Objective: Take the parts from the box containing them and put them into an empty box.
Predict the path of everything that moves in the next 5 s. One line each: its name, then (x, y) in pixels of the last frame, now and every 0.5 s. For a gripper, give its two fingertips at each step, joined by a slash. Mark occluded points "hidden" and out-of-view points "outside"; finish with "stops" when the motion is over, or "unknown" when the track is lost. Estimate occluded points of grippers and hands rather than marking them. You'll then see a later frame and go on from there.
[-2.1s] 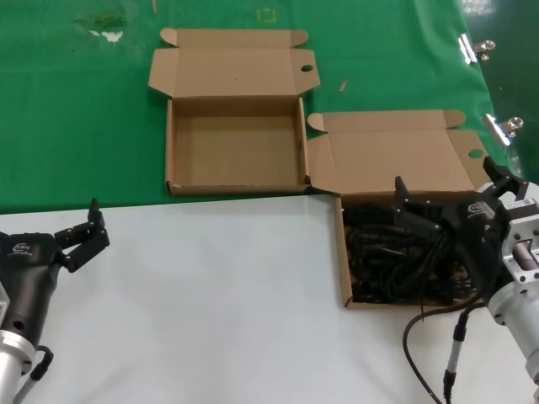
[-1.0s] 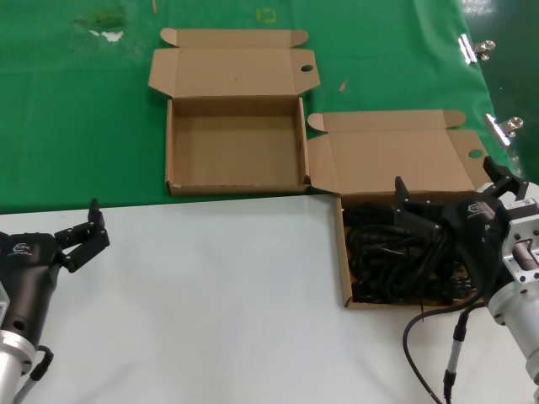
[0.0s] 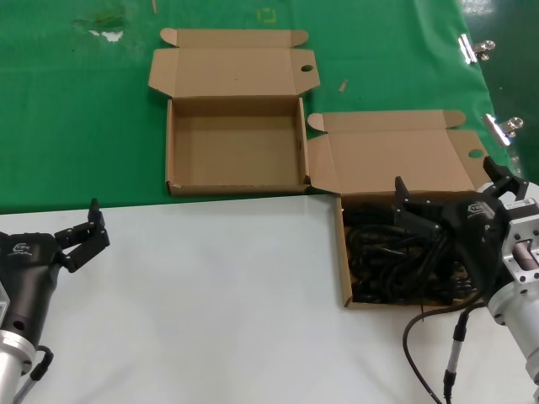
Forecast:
robot's left gripper: outside/(94, 200) outside/(93, 200) outside/(91, 198) (11, 194)/(82, 194) (32, 189)/(66, 189) (45, 187)/(54, 187) stops
robot's right gripper: (400, 180)/(485, 161) (400, 180)/(485, 161) (399, 180)/(484, 161) (384, 178)/(466, 143) (351, 164)/(405, 77) (391, 272)/(367, 174) (460, 273)/(404, 197) (474, 271)/(416, 205) (463, 272)/(410, 208) (454, 266)/(408, 208) (445, 267)/(410, 223)

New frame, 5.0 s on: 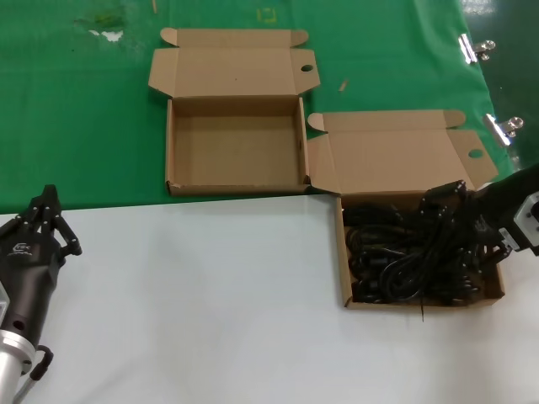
coiled black power cord: (425, 259) (422, 253) (416, 246) (401, 231) (361, 197) (307, 164) (272, 145) (253, 135) (238, 143) (234, 153) (234, 157)
robot's right gripper: (445, 267)/(410, 223) (432, 261)/(413, 237) (417, 252)/(412, 245) (407, 233)/(403, 226) (365, 201)/(362, 193) (307, 167)/(305, 159) (262, 150)/(260, 142) (248, 141)/(247, 134) (232, 149)/(230, 142) (236, 145)/(233, 135) (243, 144)/(237, 116)

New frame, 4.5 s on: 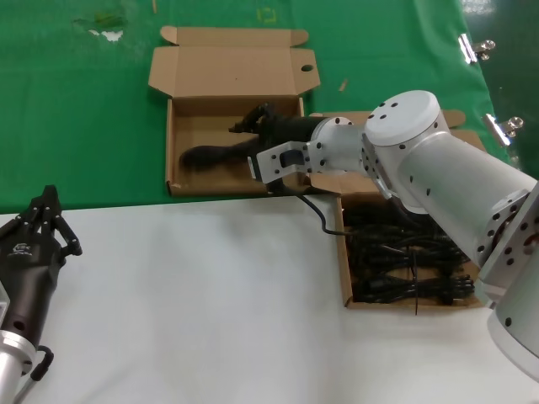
robot's left gripper: (47, 187)/(52, 187) (47, 187)/(52, 187) (47, 187)/(52, 187) (47, 187)/(52, 187) (47, 187)/(52, 187) (45, 187)/(54, 187) (36, 188)/(62, 188) (16, 193)/(79, 192) (0, 198)/(90, 198) outside/(93, 200) outside/(94, 200)
robot's right gripper: (236, 145)/(233, 135) (243, 144)/(237, 116) (270, 130)/(266, 73) (337, 122)/(346, 51) (392, 107)/(421, 32) (396, 107)/(429, 33) (382, 132)/(421, 65) (372, 154)/(422, 96) (371, 170)/(434, 123) (382, 178)/(457, 146) (403, 179)/(488, 163)

